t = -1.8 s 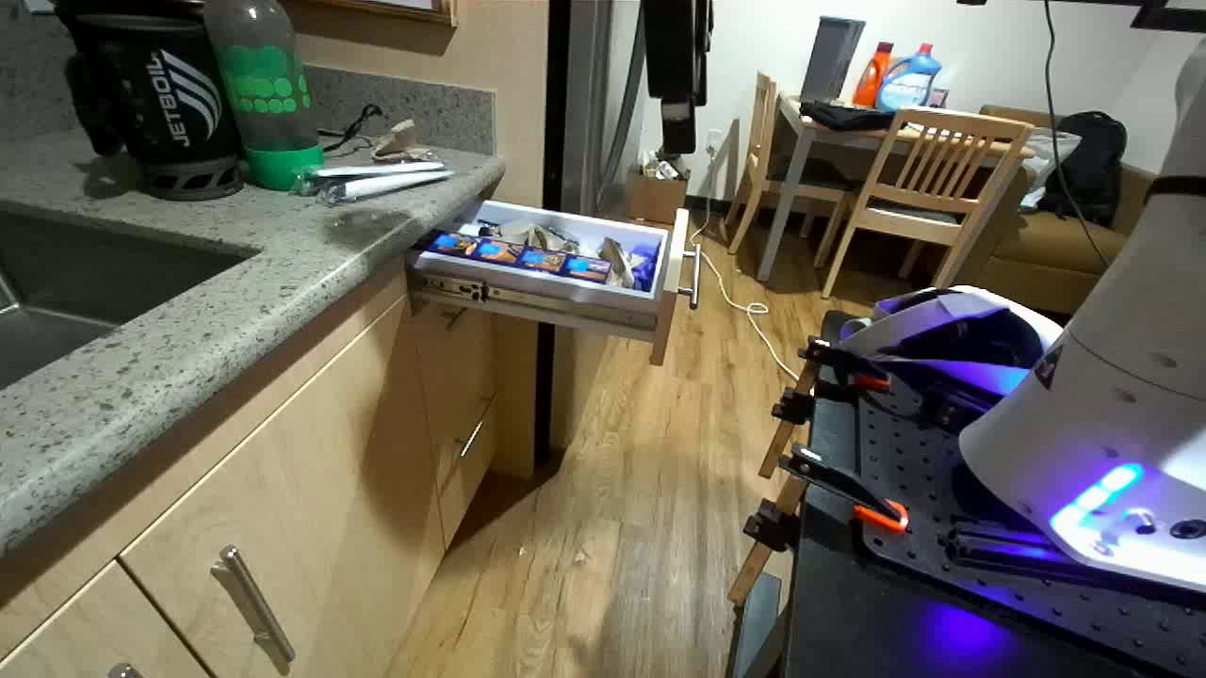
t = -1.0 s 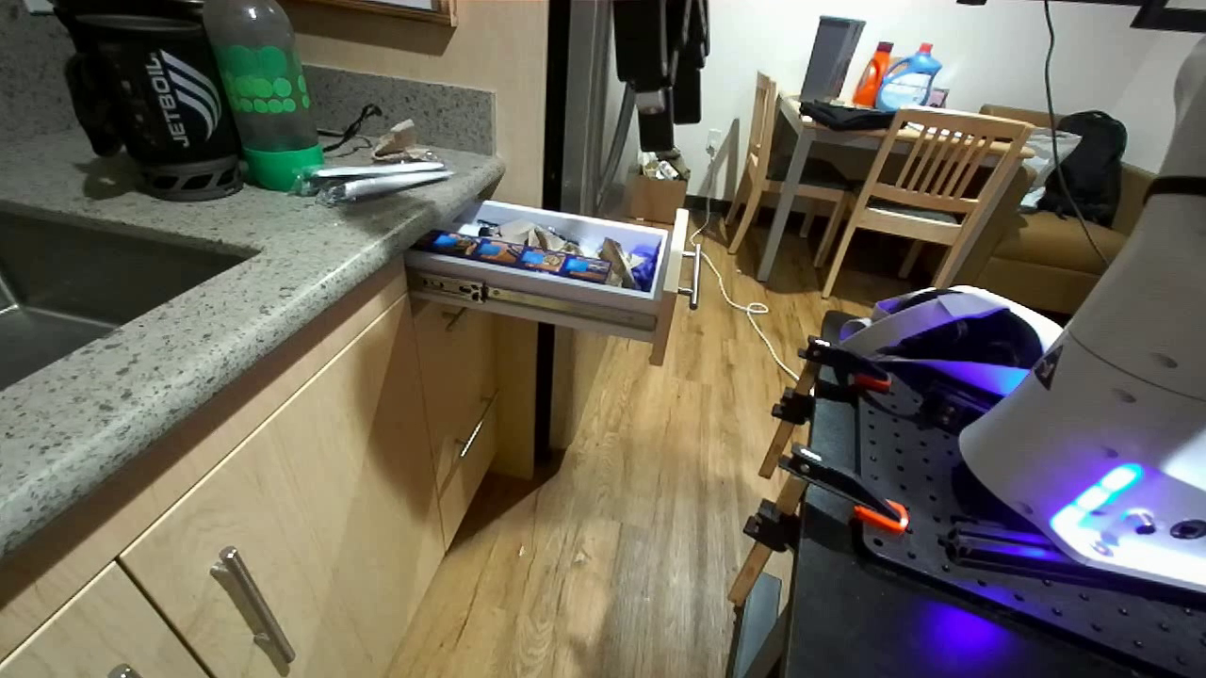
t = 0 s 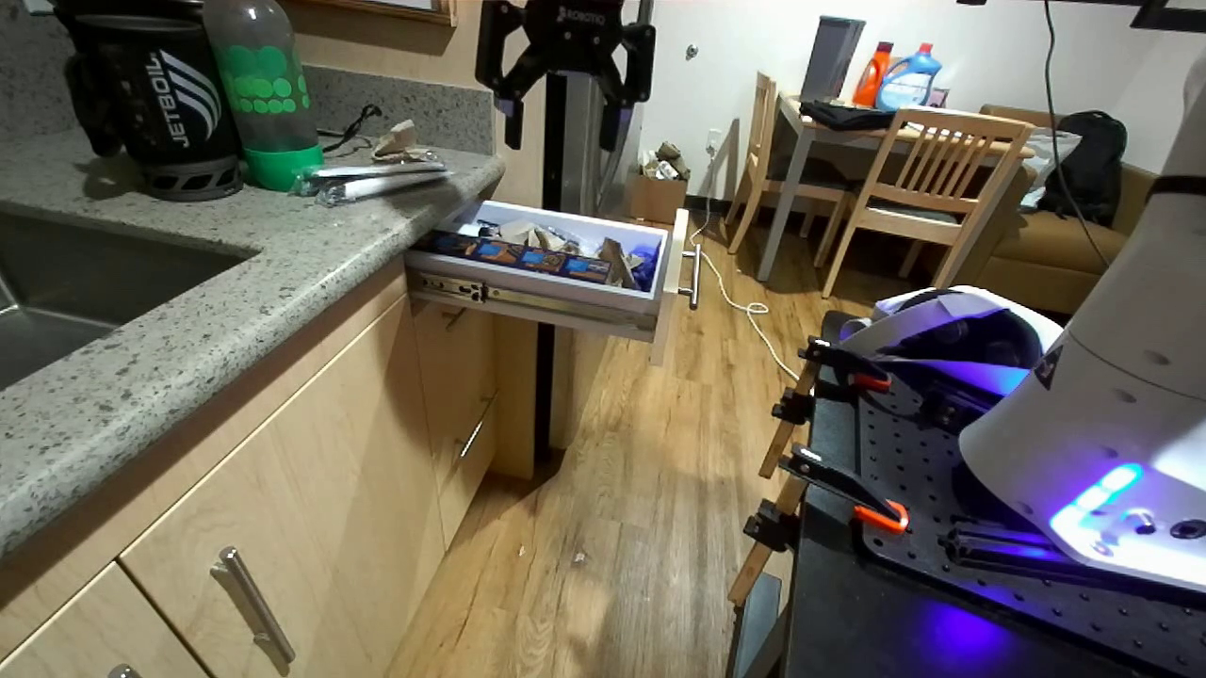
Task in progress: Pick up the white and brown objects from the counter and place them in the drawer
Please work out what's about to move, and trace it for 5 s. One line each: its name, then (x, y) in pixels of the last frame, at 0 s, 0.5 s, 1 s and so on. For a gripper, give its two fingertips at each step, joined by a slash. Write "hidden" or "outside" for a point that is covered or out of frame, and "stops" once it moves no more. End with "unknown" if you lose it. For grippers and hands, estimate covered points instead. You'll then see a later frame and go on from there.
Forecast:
gripper: (600, 148)/(515, 145) (602, 148)/(516, 139) (601, 151)/(514, 137) (578, 153)/(499, 128) (554, 142)/(492, 116) (549, 135)/(482, 113) (537, 144)/(478, 123) (479, 137)/(434, 114) (447, 145)/(415, 126) (424, 144)/(404, 124) (428, 167)/(410, 146)

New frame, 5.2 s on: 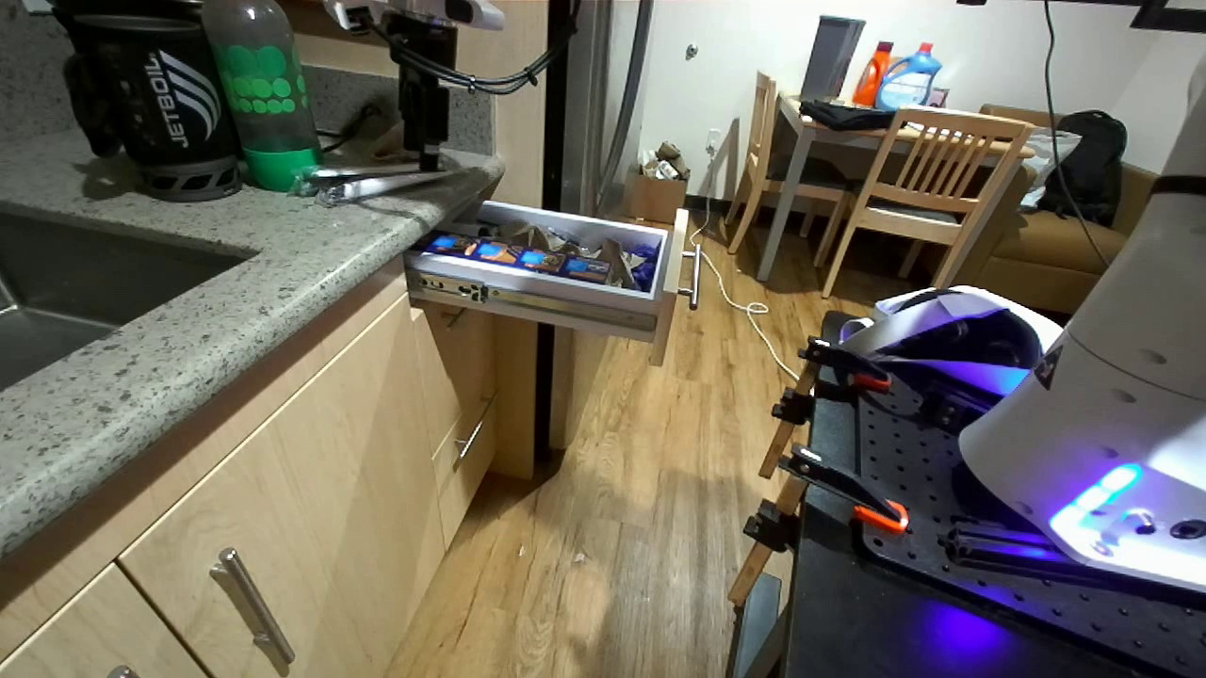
white plastic-wrapped cutlery packet: (377, 181) (377, 181) (377, 181) (379, 184) (379, 175) (384, 146) (409, 104) (457, 107) (499, 137) (531, 160) (561, 181)
crumpled brown paper napkin: (398, 143) (398, 143) (398, 147) (398, 152) (401, 158) (413, 148) (441, 137) (483, 152) (521, 182) (550, 201) (578, 217)
gripper: (428, 171)/(411, 149) (422, 163)/(405, 141) (415, 188)/(398, 165) (411, 196)/(397, 177) (408, 185)/(404, 179) (416, 160)/(414, 157) (443, 121)/(440, 119) (485, 126)/(482, 123) (523, 152)/(520, 151) (562, 186)/(560, 185) (579, 202)/(580, 201)

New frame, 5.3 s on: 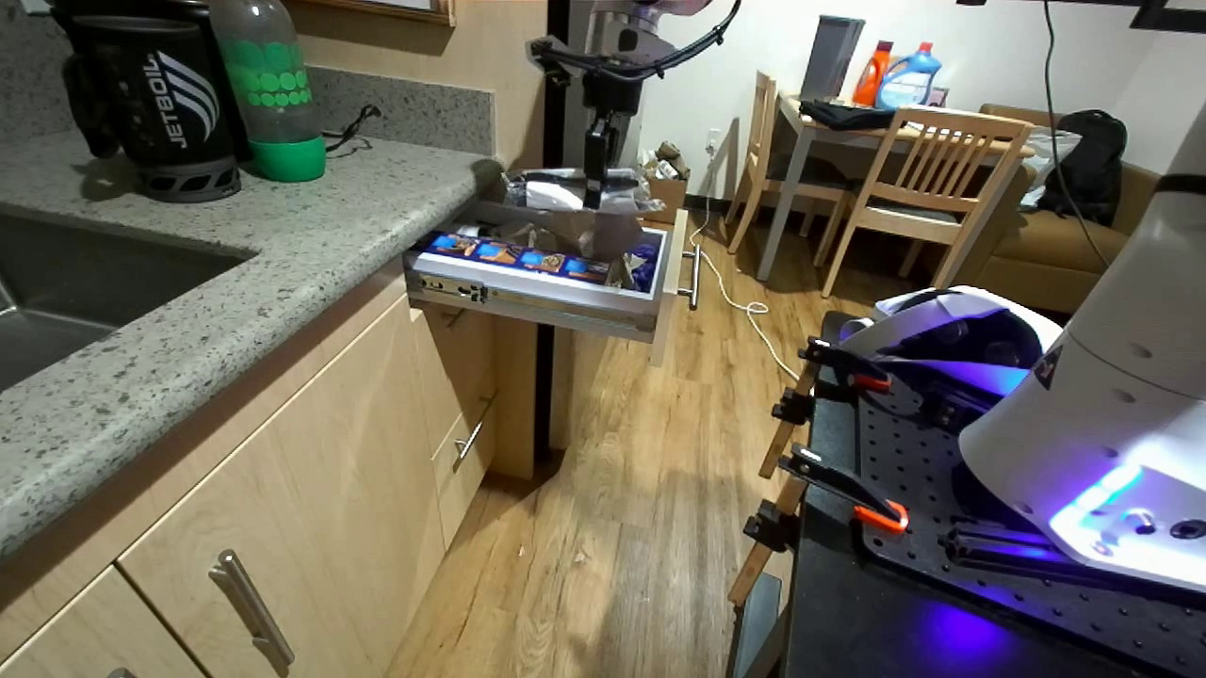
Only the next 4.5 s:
white plastic-wrapped cutlery packet: (577, 192) (587, 202) (588, 212) (579, 217) (569, 227) (563, 236) stops
gripper: (593, 208)/(594, 207) (603, 216)/(605, 216) (601, 228)/(602, 227) (592, 230)/(593, 228) (582, 244)/(584, 241) (579, 253)/(580, 250) (575, 255)/(580, 243) (564, 228)/(574, 205) (561, 185)/(566, 163) (582, 149)/(568, 134)

